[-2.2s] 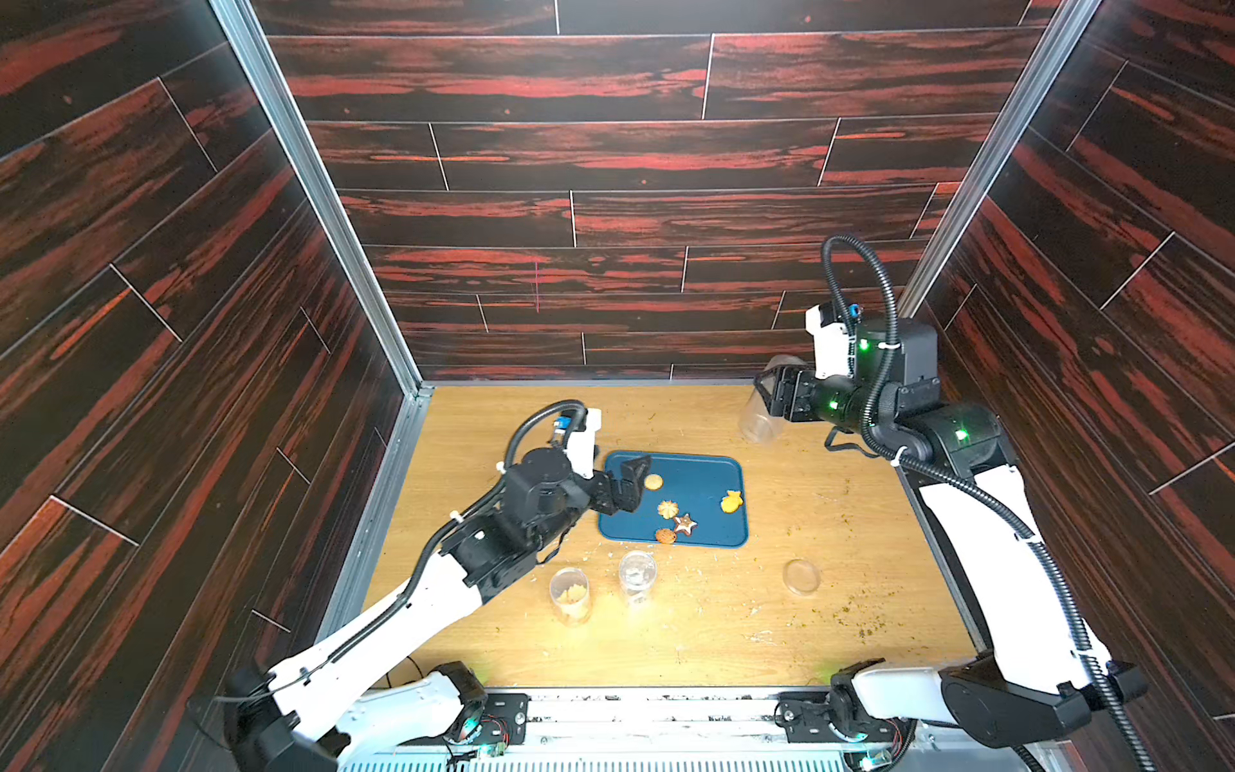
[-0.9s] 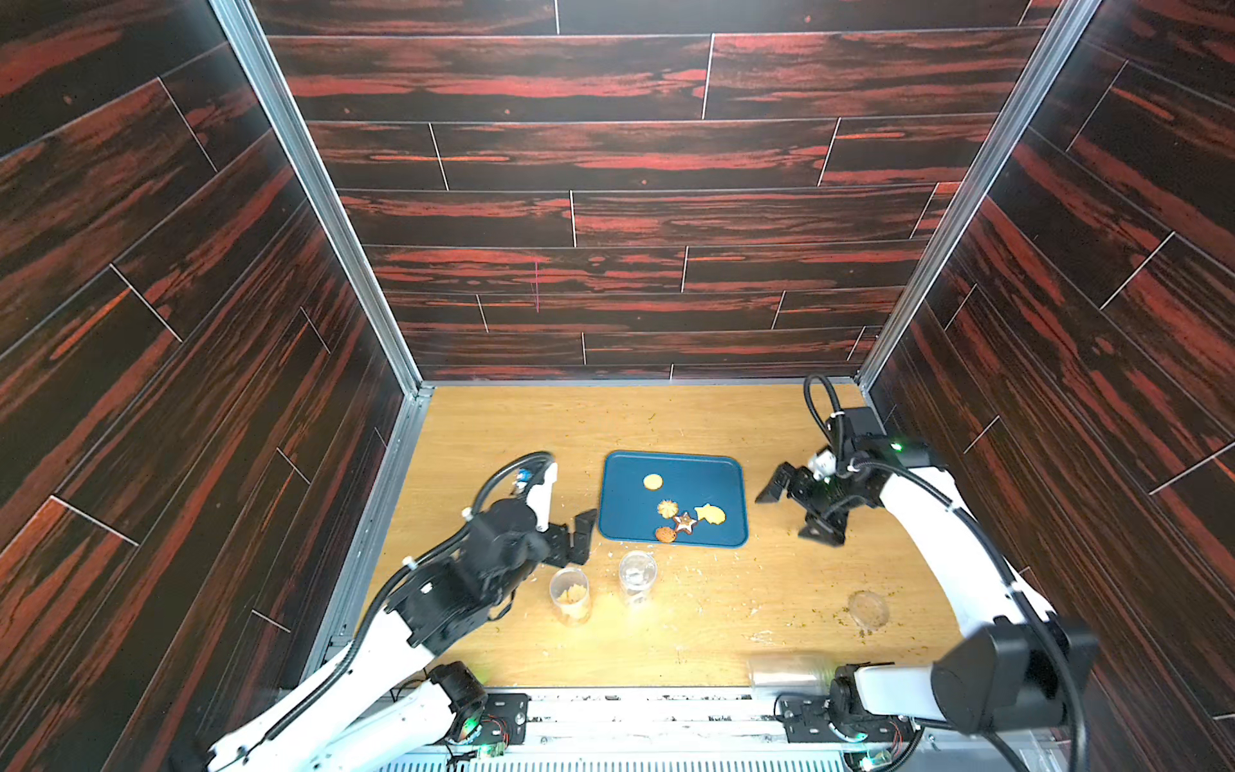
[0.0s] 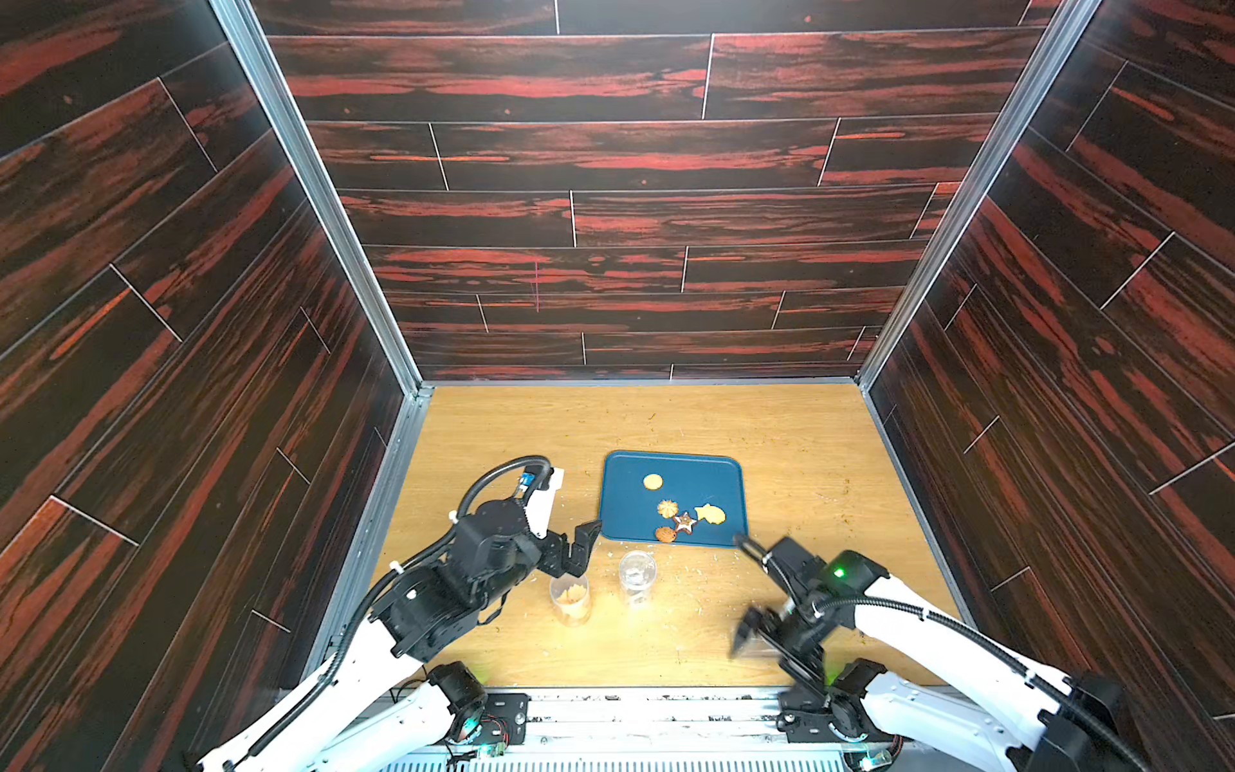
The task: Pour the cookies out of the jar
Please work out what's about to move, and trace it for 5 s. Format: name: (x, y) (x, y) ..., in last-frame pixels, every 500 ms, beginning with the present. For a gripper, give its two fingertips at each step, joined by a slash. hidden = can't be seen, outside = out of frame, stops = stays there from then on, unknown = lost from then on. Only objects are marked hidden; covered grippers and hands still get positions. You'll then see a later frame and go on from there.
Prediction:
empty clear plastic jar: (772, 645) (770, 621) (776, 624) (787, 627) (808, 635) (812, 633) (805, 642) (797, 650) stops
robot's left gripper: (549, 504)/(600, 525) (549, 508)/(599, 529) (539, 509)/(590, 531) (535, 514)/(586, 535) (539, 515)/(590, 536) (543, 513)/(593, 534) (541, 513)/(592, 535) (530, 520)/(580, 547) (631, 524)/(650, 582) (758, 565)/(749, 624) (801, 597)/(782, 650)
robot's right gripper: (730, 659)/(781, 701) (732, 618)/(766, 669) (744, 615)/(772, 669) (744, 608)/(778, 659) (765, 608)/(791, 662) (762, 555)/(799, 603) (733, 556)/(785, 556) (729, 563)/(769, 535) (765, 448)/(814, 476) (796, 395)/(824, 436) (780, 407)/(804, 447)

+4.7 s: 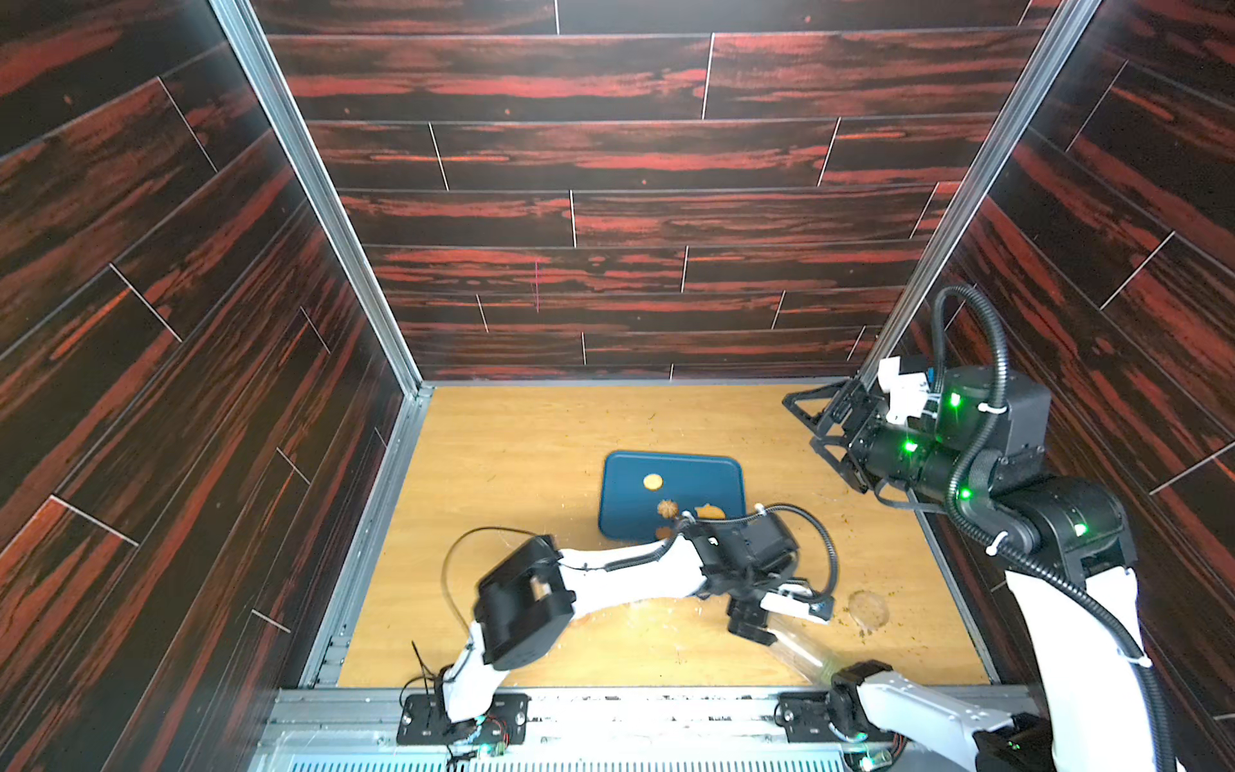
empty clear plastic jar: (797, 650) (797, 650) (797, 650) (794, 647) (788, 642) (764, 539) (715, 442) (713, 426) (726, 431) (736, 441) (737, 442)
robot's left gripper: (789, 581)/(775, 638) (795, 603)/(777, 655) (781, 614)/(768, 661) (784, 620)/(777, 652) (766, 613)/(762, 649) (736, 538)/(748, 572) (688, 440)/(719, 459) (694, 439)/(724, 452) (716, 450)/(745, 467) (729, 463)/(757, 482) (728, 461)/(757, 480)
robot's right gripper: (786, 399)/(812, 440) (779, 411)/(803, 451) (782, 423)/(806, 462) (787, 442)/(812, 480) (780, 443)/(808, 480) (785, 411)/(816, 448) (779, 404)/(814, 436) (735, 417)/(760, 443) (713, 413)/(739, 434) (719, 408)/(745, 424) (720, 407)/(743, 419)

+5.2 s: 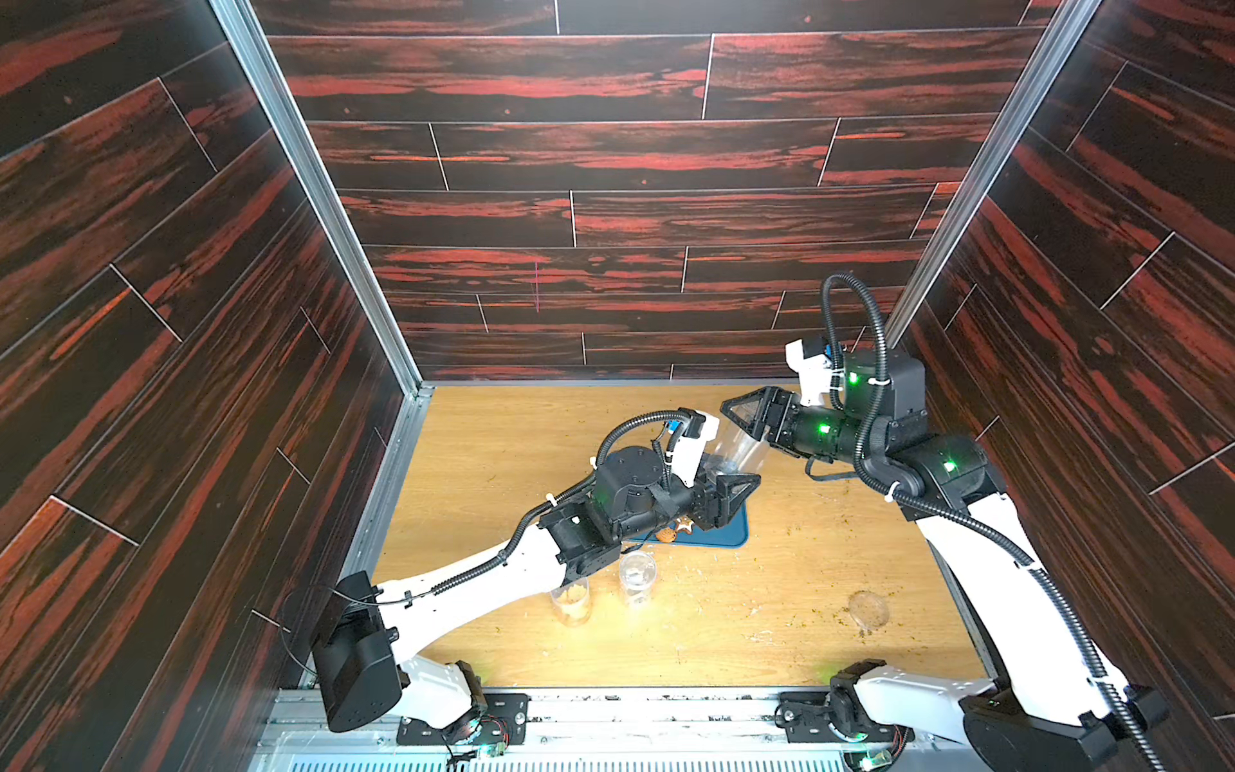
empty clear plastic jar: (737, 442) (758, 453) (774, 483) (777, 495) (773, 487) (770, 481) (768, 482) (766, 481) (767, 478) stops
robot's left gripper: (728, 460)/(757, 478) (697, 451)/(743, 480) (597, 463)/(648, 485) (528, 505)/(581, 521) (526, 523)/(579, 535) stops
robot's right gripper: (724, 406)/(747, 418) (740, 408)/(768, 420) (765, 451)/(798, 457) (774, 457)/(805, 465) (769, 446)/(796, 454) (765, 448)/(792, 457) (762, 452)/(791, 463) (756, 456)/(793, 470) (754, 457)/(794, 473) (750, 452)/(791, 466) (757, 437)/(800, 451)

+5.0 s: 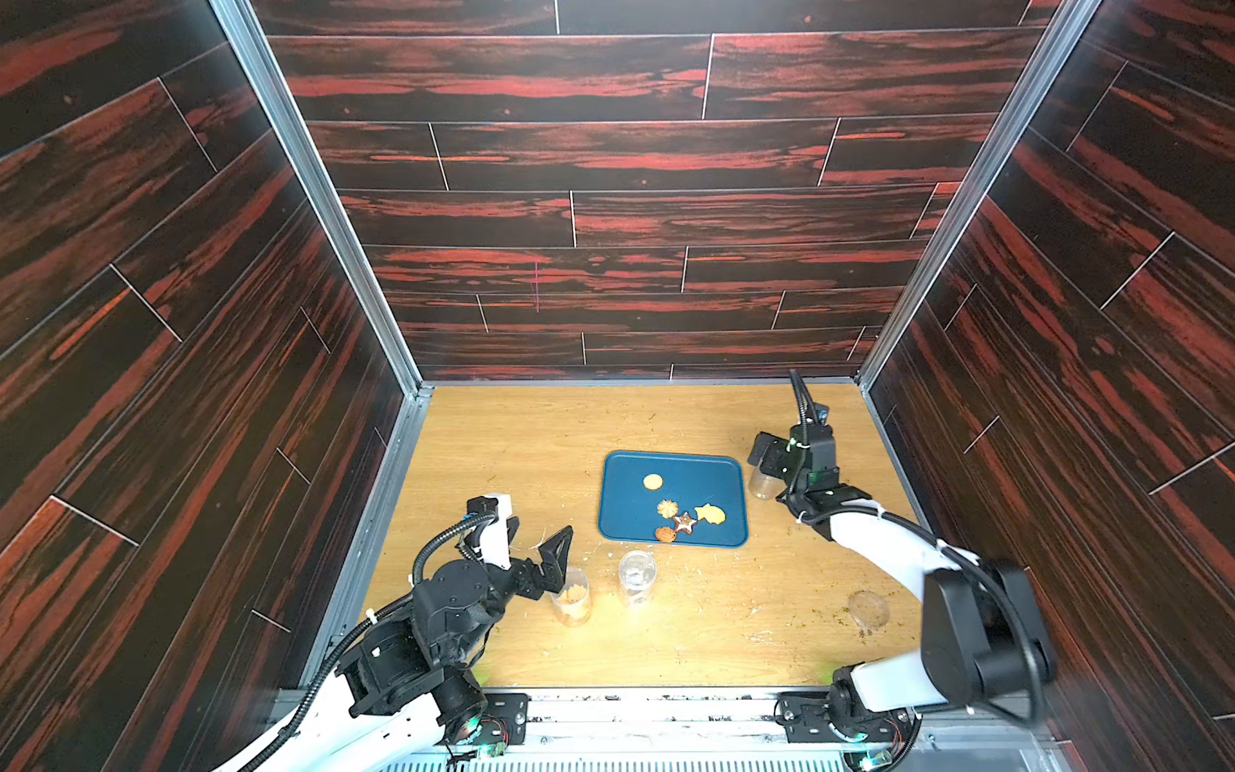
robot's left gripper: (519, 521)/(571, 530) (527, 509)/(580, 523) (535, 495)/(590, 507) (563, 486)/(616, 490) (570, 495)/(617, 489) (573, 505)/(619, 491) (554, 509)/(597, 494) (560, 498)/(602, 485) (569, 440)/(610, 423) (568, 424)/(606, 404) (538, 454)/(578, 434)
robot's right gripper: (758, 437)/(802, 450) (789, 392)/(839, 408) (818, 397)/(871, 418) (860, 394)/(913, 423) (864, 413)/(898, 452) (854, 417)/(878, 458) (839, 415)/(857, 454) (831, 404)/(845, 441) (771, 345)/(787, 371) (736, 356)/(752, 382) (647, 466)/(681, 472)

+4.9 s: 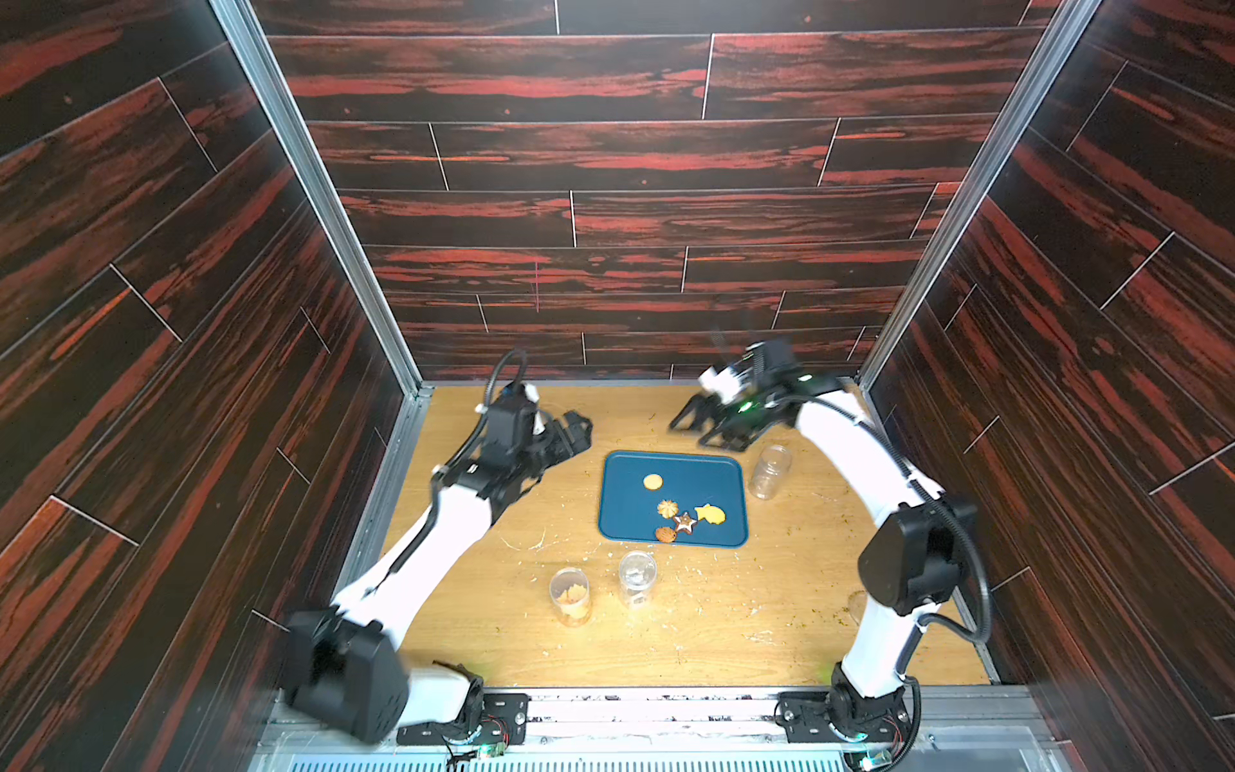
clear lidded jar with cookies: (637, 577) (637, 577) (637, 577) (637, 577) (638, 576) (642, 570) (647, 553) (645, 529) (640, 503) stops
robot's left gripper: (550, 444)/(589, 423) (509, 485)/(553, 467) (495, 505)/(541, 488) (493, 508)/(540, 492) (488, 517)/(535, 501) (483, 519)/(531, 503) (482, 521)/(530, 507) (519, 513)/(565, 521) (546, 495)/(582, 540) (605, 481)/(625, 541) (620, 476)/(635, 529)
robot's right gripper: (670, 429)/(698, 444) (619, 557)/(659, 542) (612, 567)/(655, 547) (615, 580)/(656, 557) (621, 584)/(654, 566) (627, 580)/(656, 564) (630, 551)/(660, 542) (648, 509)/(675, 515) (644, 484)/(666, 493) (636, 485)/(655, 494) (634, 488)/(651, 496)

